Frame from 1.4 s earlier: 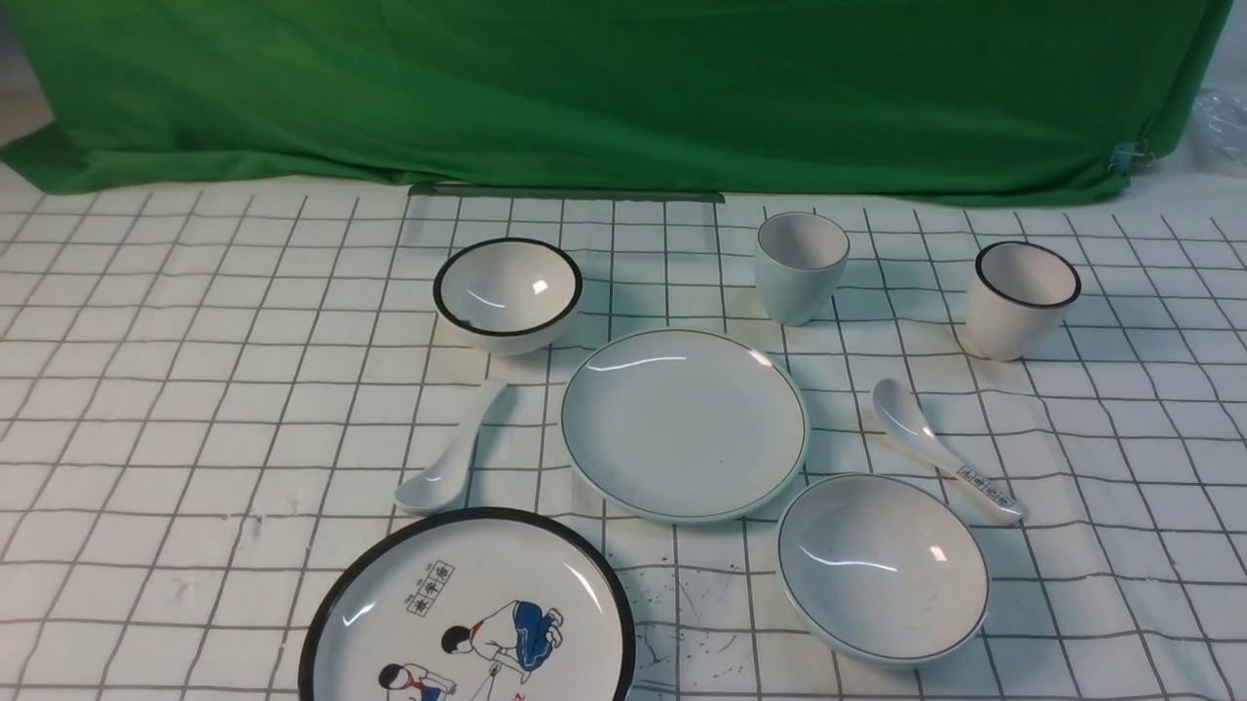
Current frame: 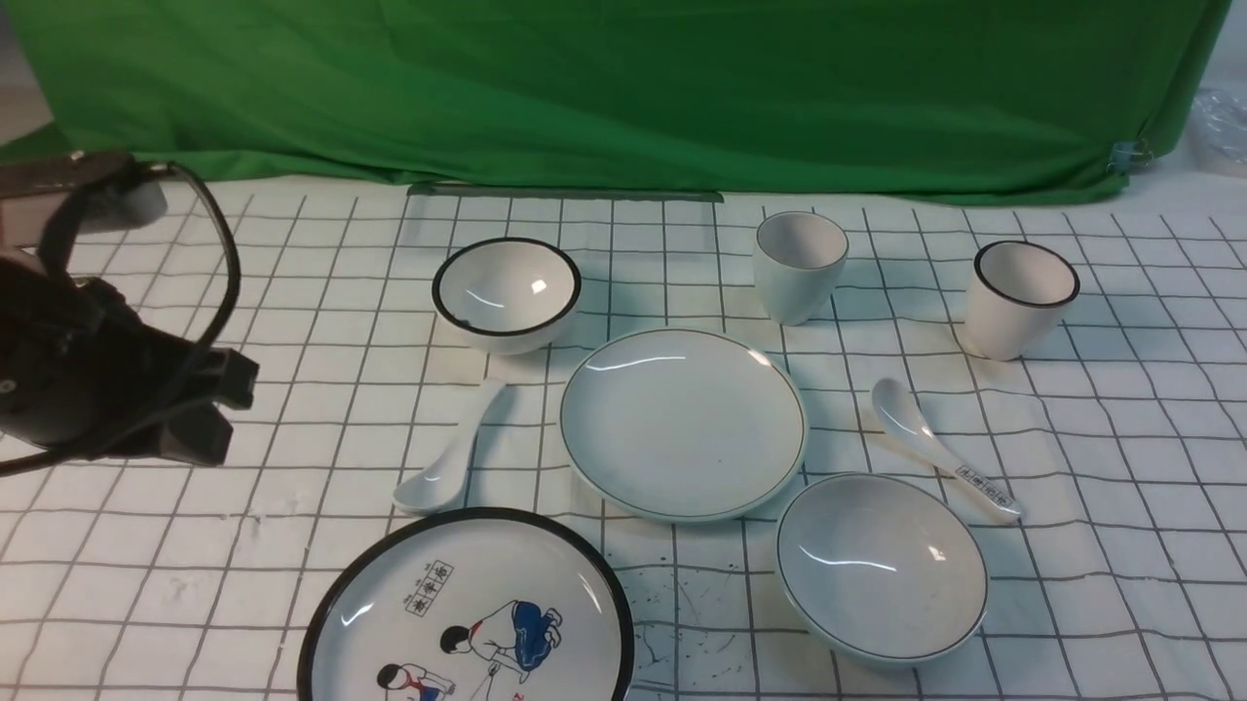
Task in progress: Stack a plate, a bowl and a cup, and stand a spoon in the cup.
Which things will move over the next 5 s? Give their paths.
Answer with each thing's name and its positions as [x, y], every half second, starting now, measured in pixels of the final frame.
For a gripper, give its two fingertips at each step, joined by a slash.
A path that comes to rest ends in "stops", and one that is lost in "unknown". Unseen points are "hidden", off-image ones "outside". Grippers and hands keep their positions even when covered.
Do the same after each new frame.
pale bowl with thin rim: [883, 569] [884, 569] [875, 545] [809, 436] [693, 377] [688, 399] stops
pale cup with thin rim: [799, 267] [799, 267] [799, 267] [799, 267] [799, 267] [799, 267] [802, 266] [800, 275] [728, 324] [675, 368] [692, 381]
robot's left gripper: [230, 461]/[231, 461] [233, 464]/[234, 464] [225, 502]/[226, 502] [237, 500]/[238, 500] [242, 497]/[243, 497] [244, 494]/[244, 495] [250, 493]/[251, 493] stops
robot's right gripper: outside [983, 521]/[1066, 506] [905, 569]/[975, 552] [873, 362]/[885, 360] [753, 356]/[765, 355] [743, 277]/[802, 266] [843, 213]/[902, 212] [841, 258]/[853, 258] [815, 217]/[828, 215] [712, 343]/[724, 338] [732, 346]/[745, 341]

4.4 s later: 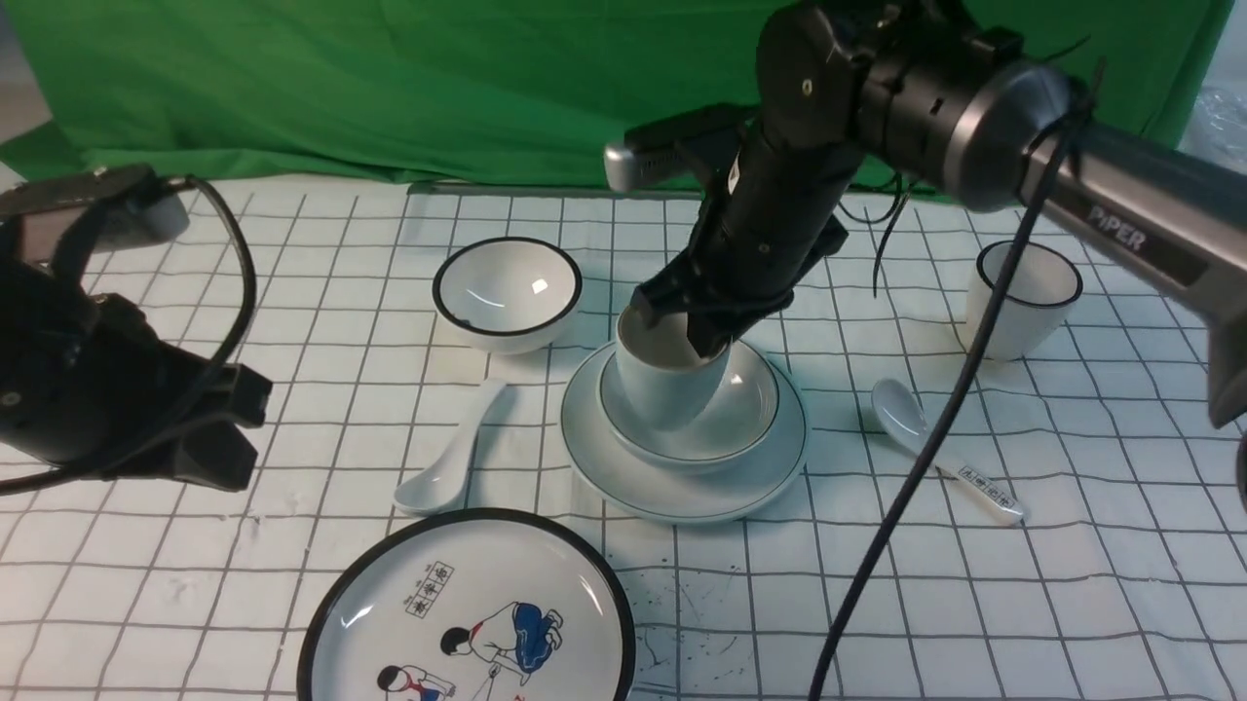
pale cup with thin rim: [670, 364] [692, 382] stops
plain white ceramic spoon: [450, 452] [450, 452] [450, 452] [450, 452] [450, 452] [454, 458] [546, 274] [705, 230] [715, 278] [707, 313] [707, 317]
robot's left gripper: [253, 487]/[254, 487] [254, 487]/[255, 487] [288, 457]/[289, 457] [481, 402]/[482, 402] [469, 430]/[523, 443] [492, 446]/[506, 449] [664, 170]/[681, 174] [762, 213]/[778, 217] [774, 273]/[789, 279] [727, 302]/[785, 324] [599, 125]/[600, 126]
robot's right gripper: [710, 325]/[722, 320] [732, 341]/[744, 336] [719, 315]/[784, 291] [968, 64]/[973, 61] outside outside outside outside outside outside outside

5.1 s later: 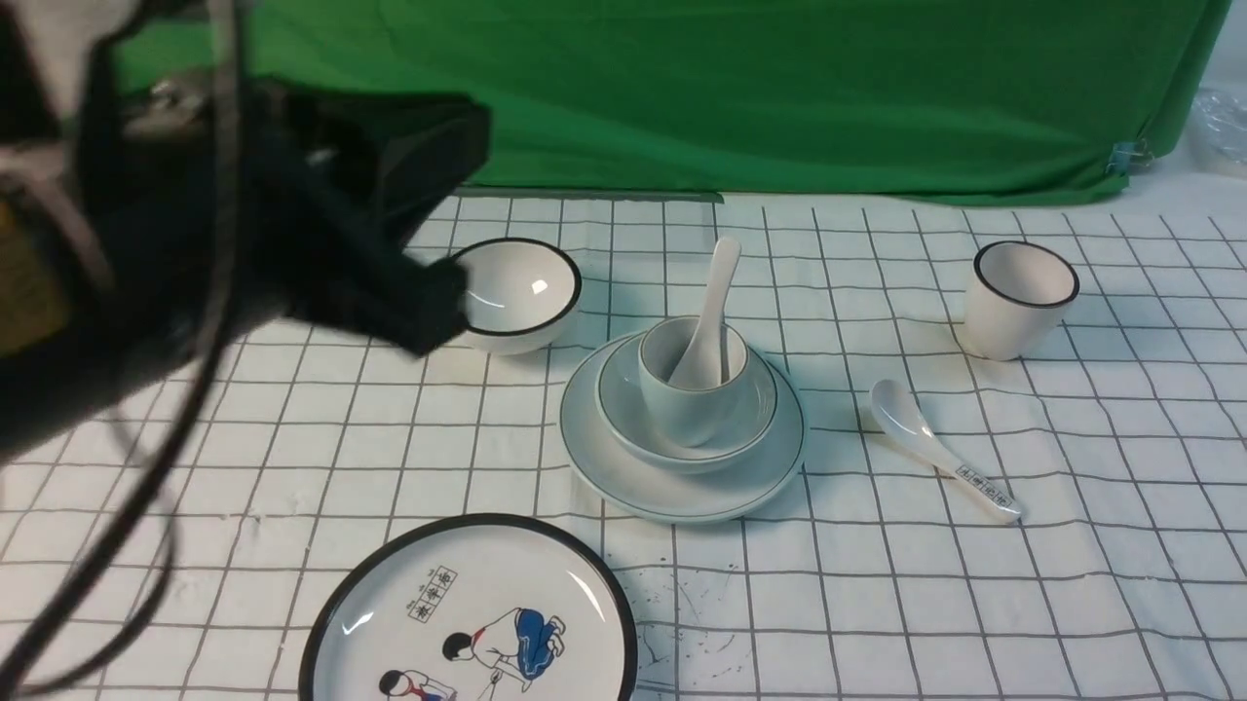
robot's left gripper: [507, 180]/[508, 180] [143, 529]/[143, 530] [73, 544]/[74, 544] [101, 550]/[102, 550] [66, 599]/[67, 599] [40, 618]/[41, 618] stops

